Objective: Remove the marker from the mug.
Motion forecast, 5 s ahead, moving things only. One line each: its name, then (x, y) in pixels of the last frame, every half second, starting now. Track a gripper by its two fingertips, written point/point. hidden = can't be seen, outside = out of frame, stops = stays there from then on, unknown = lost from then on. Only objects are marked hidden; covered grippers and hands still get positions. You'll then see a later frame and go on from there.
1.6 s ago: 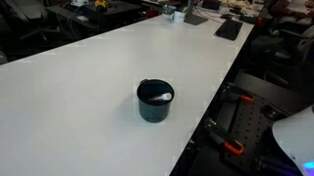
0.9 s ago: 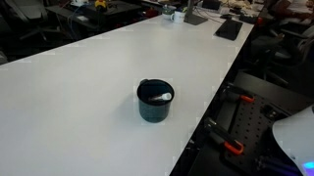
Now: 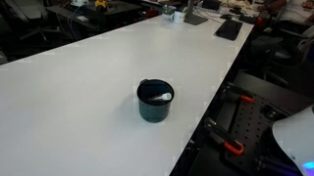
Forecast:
gripper: outside outside outside outside outside (170, 11)/(159, 23) (165, 21)/(155, 33) (162, 28)/(153, 40) (151, 40)/(142, 56) (168, 45)/(158, 61) (177, 42)/(167, 58)

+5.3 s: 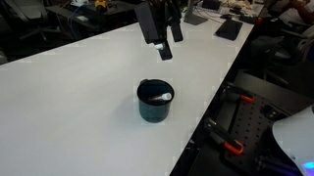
gripper: (177, 42)/(167, 58) (177, 42)/(167, 58) (177, 42)/(167, 58) (177, 42)/(167, 58) (178, 43)/(168, 59) (176, 52)/(167, 68) (163, 57)/(158, 72) (154, 68)/(153, 84) (157, 74)/(157, 90) (163, 77)/(163, 90) (167, 80)/(167, 91)

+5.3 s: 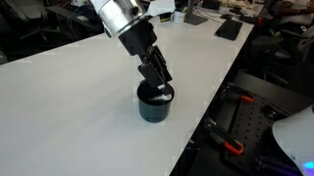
white marker with orange cap: (160, 98) (160, 98) (160, 98) (160, 97) (161, 95) (161, 94) (160, 81) (161, 64) (166, 49) (176, 44) (185, 49)
dark teal mug: (155, 100) (155, 100) (155, 100) (155, 101) (154, 102) (154, 103) (152, 97) (151, 93) stops
gripper: (168, 81)/(168, 93) (170, 83)/(169, 95) (171, 83)/(169, 95) (173, 86)/(171, 98) (176, 90)/(175, 94) (176, 91)/(176, 94) (176, 79)/(175, 83) (178, 58)/(177, 61) (184, 41)/(183, 44) (194, 39)/(193, 42) (201, 44)/(201, 47)

